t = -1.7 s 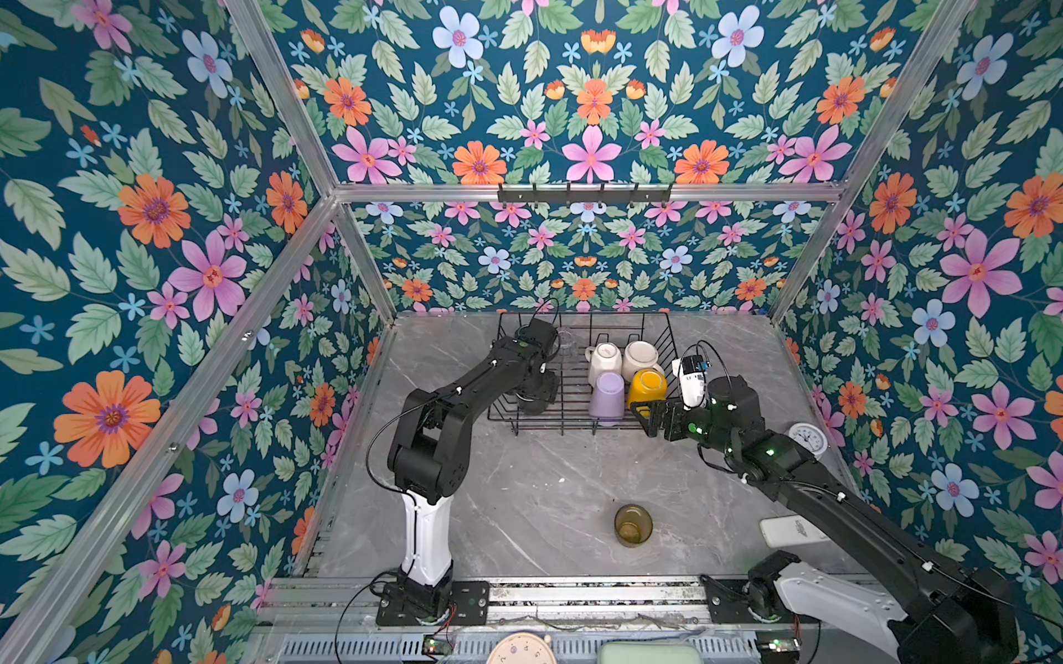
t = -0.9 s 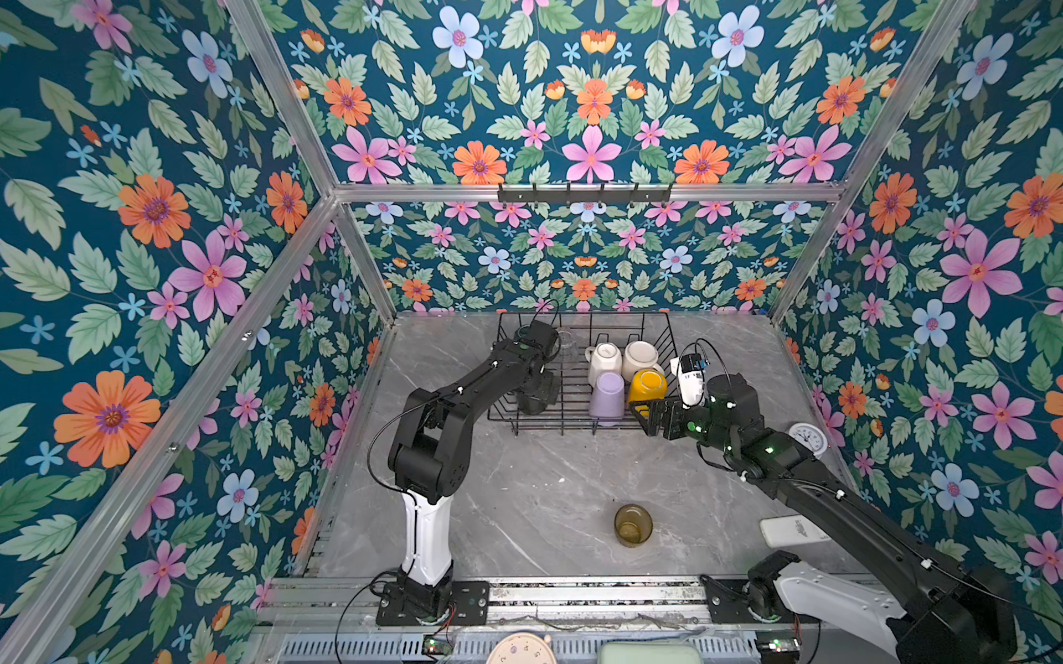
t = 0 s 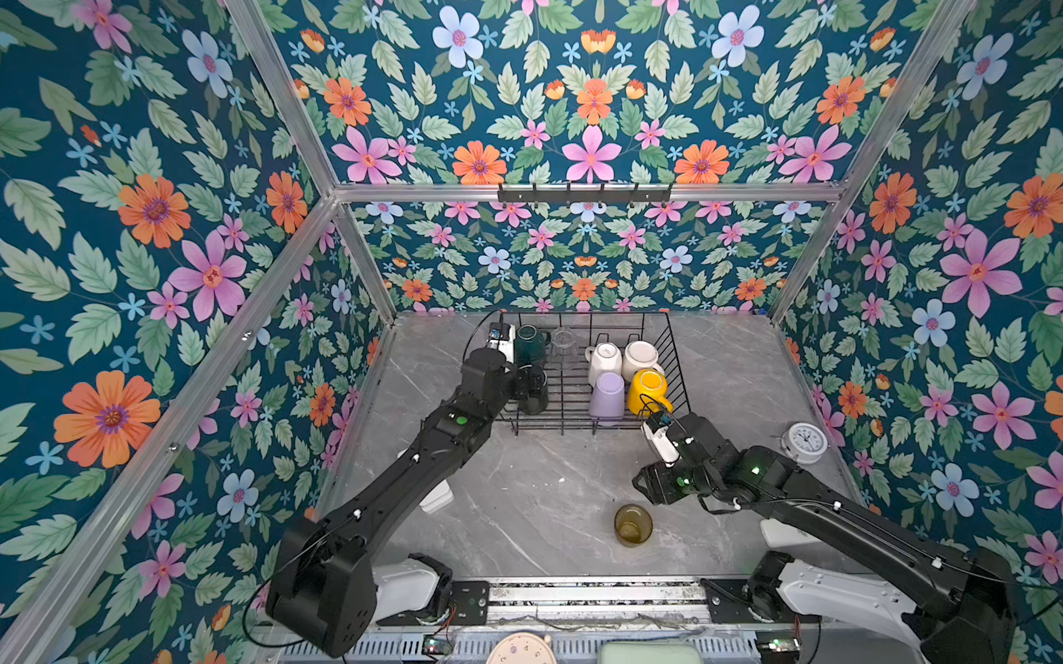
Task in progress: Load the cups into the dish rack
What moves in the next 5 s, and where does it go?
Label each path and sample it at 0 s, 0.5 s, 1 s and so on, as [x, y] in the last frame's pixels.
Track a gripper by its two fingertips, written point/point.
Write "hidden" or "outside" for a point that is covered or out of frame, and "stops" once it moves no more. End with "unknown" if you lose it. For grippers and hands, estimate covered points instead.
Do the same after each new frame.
olive-amber textured cup: [633, 525] [633, 525] [632, 507] [631, 480] [633, 429] [619, 410] [601, 402] [580, 406] [571, 405] [568, 405] [567, 397]
robot's left gripper: [500, 358]/[542, 363] [493, 354]/[535, 356] [486, 357]/[528, 357] [493, 360]/[533, 363] [549, 370]/[572, 399] [557, 379]/[576, 413] [564, 384]/[578, 420] [569, 387]/[580, 422] stops
robot's right gripper: [634, 484]/[658, 473] [639, 527]/[655, 519] [643, 519]/[645, 519] [645, 487]/[647, 487] [647, 430]/[648, 430] [636, 391]/[636, 392] [610, 397]/[610, 397] [589, 402]/[589, 401] [579, 402]/[579, 402] [577, 399]/[577, 399] [588, 395]/[592, 391]

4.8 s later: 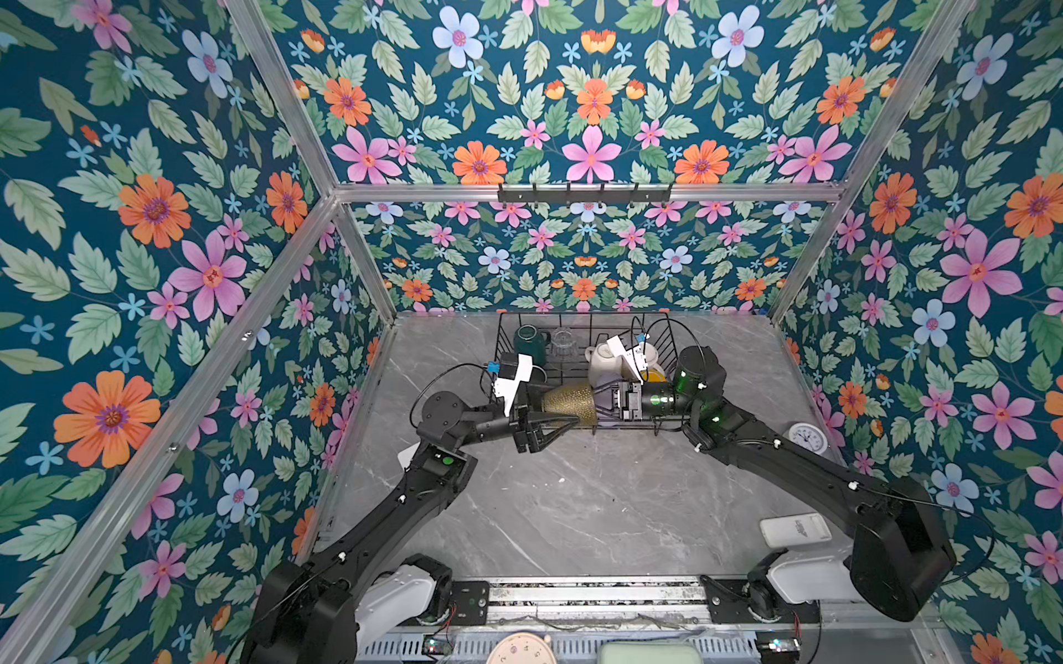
olive-amber textured cup: [568, 405] [566, 387] [564, 369] [564, 363] [566, 364] [568, 374] [571, 384] [570, 389] stops
robot's left gripper: [573, 392]/[577, 416] [568, 382]/[577, 406] [558, 364]/[576, 380] [548, 352]/[571, 358] [553, 360]/[579, 367] [556, 373]/[581, 381] [558, 382]/[582, 391] [558, 389]/[581, 397] [558, 390]/[581, 399] [554, 389]/[583, 399] [549, 374]/[580, 382]
robot's right gripper: [578, 398]/[578, 398] [607, 394]/[624, 386] [629, 397]/[658, 390] [632, 399]/[663, 391] stops

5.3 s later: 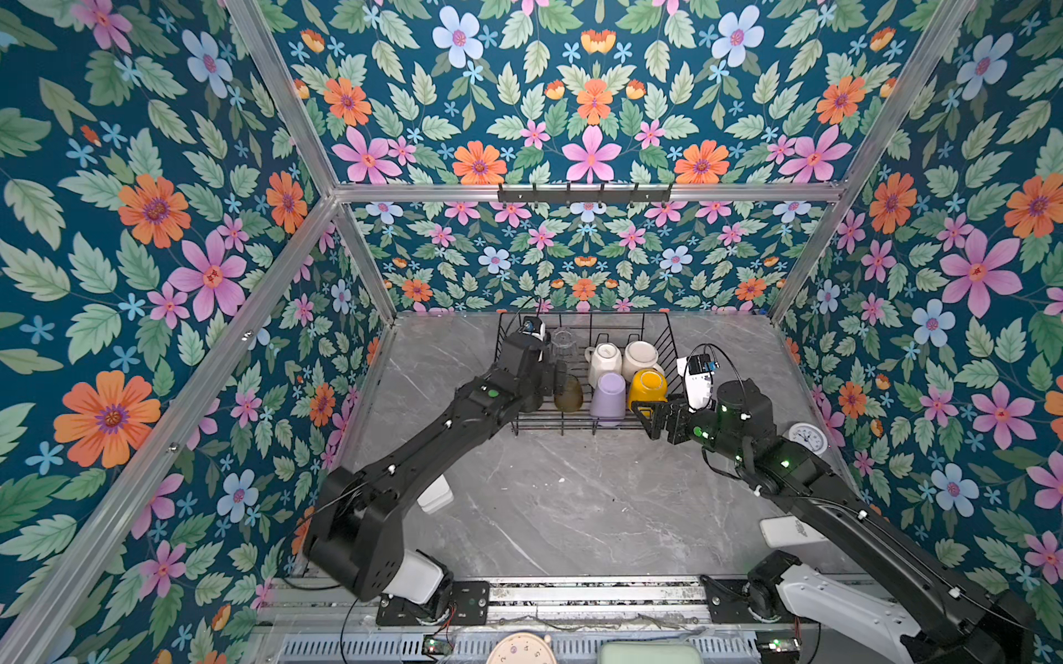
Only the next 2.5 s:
robot's left gripper: [525, 361]/[563, 367] [453, 380]/[498, 376] [401, 426]/[443, 410] [401, 419]/[443, 405] [409, 406]/[450, 396] [410, 406]/[451, 396]
robot's right gripper: [632, 404]/[666, 398] [684, 396]/[722, 402] [710, 404]/[753, 413] stops

